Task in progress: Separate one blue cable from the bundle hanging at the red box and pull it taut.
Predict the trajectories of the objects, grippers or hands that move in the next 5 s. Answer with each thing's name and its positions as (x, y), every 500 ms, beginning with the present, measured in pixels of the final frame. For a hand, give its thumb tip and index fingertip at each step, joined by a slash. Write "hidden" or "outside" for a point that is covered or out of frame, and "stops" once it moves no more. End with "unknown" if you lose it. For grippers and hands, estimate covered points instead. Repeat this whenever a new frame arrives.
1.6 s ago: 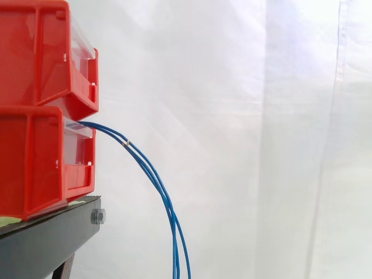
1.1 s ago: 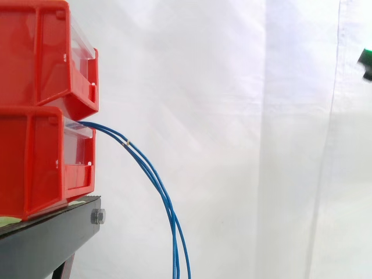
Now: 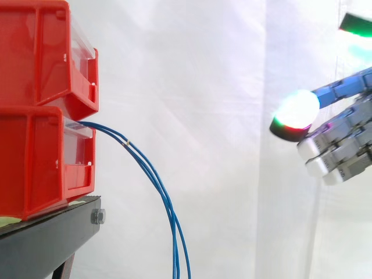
blue cable: (156, 181) (156, 181) (156, 181) (156, 181) (156, 181) (157, 180) (163, 174) (176, 170) (195, 160) (205, 148) (202, 149)
blue cable with tape tag: (160, 180) (160, 180) (160, 180) (160, 180) (160, 180) (159, 180) (160, 179) (170, 172) (189, 160) (199, 148) (196, 149)
blue cable: (154, 183) (154, 183) (154, 183) (154, 183) (154, 183) (154, 182) (155, 180) (168, 174) (193, 163) (207, 155) (199, 150)
robot hand with glowing fingertips: (352, 42)/(292, 113) (319, 77)/(266, 139) (287, 112)/(239, 164) (252, 129)/(205, 183) (217, 145)/(170, 201) (204, 150)/(149, 212) (202, 127)/(133, 192) (201, 120)/(137, 175) (199, 121)/(150, 159) (200, 114)/(156, 145) (204, 123)/(158, 146)

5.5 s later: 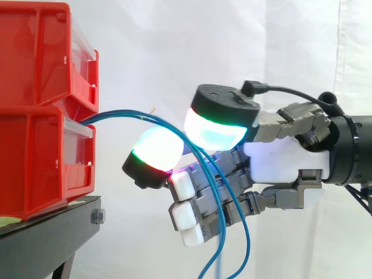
blue cable: (200, 149) (202, 148) (207, 148) (216, 145) (219, 141) (217, 143) (216, 144) (217, 148) (217, 150) (215, 151) (213, 155)
blue cable with tape tag: (192, 149) (194, 149) (198, 148) (205, 143) (208, 140) (207, 142) (207, 144) (209, 147) (209, 148) (209, 150) (206, 153)
blue cable: (191, 146) (196, 152) (199, 150) (205, 144) (207, 139) (207, 143) (201, 149) (176, 163) (163, 170) (162, 173) (161, 173)
robot hand with glowing fingertips: (208, 133)/(159, 148) (202, 123)/(162, 147) (209, 131)/(165, 146) (212, 126)/(173, 142) (207, 118)/(178, 140) (206, 119)/(178, 142) (205, 121)/(179, 144) (202, 120)/(180, 148) (203, 119)/(180, 151) (206, 116)/(180, 153) (203, 129)/(181, 155)

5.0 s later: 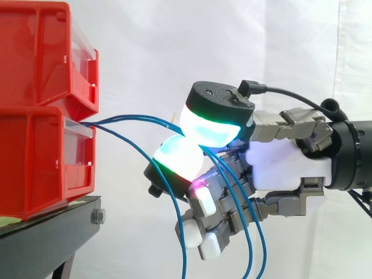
blue cable: (213, 155) (209, 160) (210, 163) (211, 164) (211, 163) (210, 162) (204, 163) (197, 166) (200, 169) (204, 171) (212, 169)
blue cable with tape tag: (206, 153) (203, 158) (204, 161) (204, 162) (203, 162) (198, 164) (179, 171) (159, 178) stops
blue cable: (161, 173) (160, 174) (161, 174) (161, 175) (160, 175) (160, 175) (155, 179) (146, 184) stops
robot hand with glowing fingertips: (203, 129)/(181, 155) (227, 158)/(185, 167) (206, 137)/(186, 171) (205, 142)/(187, 172) (206, 142)/(188, 172) (216, 158)/(189, 173) (218, 162)/(187, 179) (201, 137)/(184, 186) (200, 143)/(185, 185) (199, 149)/(185, 184) (201, 146)/(188, 179)

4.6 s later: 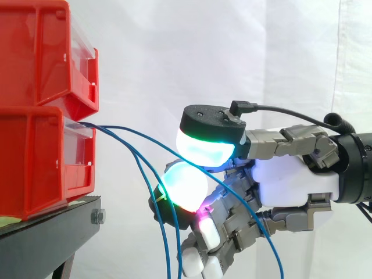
blue cable: (205, 171) (214, 168) (224, 165) (228, 166) (231, 169) (233, 169) (233, 168) (233, 168) (236, 165) (241, 161) (246, 157)
robot hand with glowing fingertips: (199, 150)/(185, 184) (201, 145)/(188, 178) (204, 140)/(191, 171) (209, 142)/(197, 172) (214, 144)/(202, 175) (215, 145)/(203, 176) (215, 145)/(203, 175) (215, 144)/(203, 175) (234, 146)/(223, 177) (257, 148)/(246, 179) (280, 150)/(270, 181)

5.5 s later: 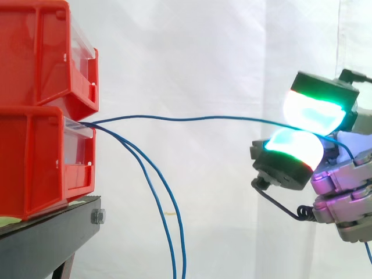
blue cable: (264, 121) (252, 129) (233, 156) (233, 156) (233, 156) (233, 156) (233, 156) (233, 157) (233, 157) (245, 161) (254, 153)
blue cable with tape tag: (161, 176) (153, 179) (140, 184) (142, 183) (142, 183) (142, 183) (142, 183) (142, 183) (142, 183) (142, 183) (145, 183)
blue cable: (149, 182) (148, 183) (146, 186) (143, 187) (143, 187) (144, 187) (143, 187) stops
robot hand with glowing fingertips: (308, 115)/(296, 146) (318, 130)/(306, 161) (333, 170)/(320, 200) (333, 170)/(319, 200) (332, 170)/(319, 200) (332, 170)/(319, 200) (332, 170)/(319, 201) (332, 170)/(320, 201) (332, 170)/(320, 201) (328, 167)/(315, 198) (299, 150)/(290, 179)

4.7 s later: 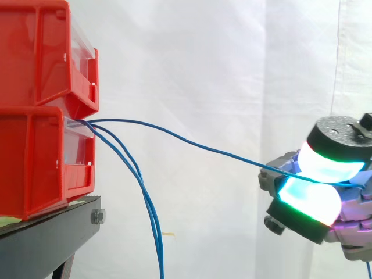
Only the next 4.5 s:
blue cable: (253, 163) (254, 146) (253, 157) (253, 158) (253, 157) (253, 156) (253, 158) (253, 161) stops
robot hand with glowing fingertips: (324, 166)/(312, 196) (282, 139)/(276, 167) (288, 151)/(281, 179) (290, 153)/(283, 181) (292, 153)/(283, 180) (292, 151)/(283, 178) (296, 155)/(287, 183) (299, 159)/(289, 186) stops

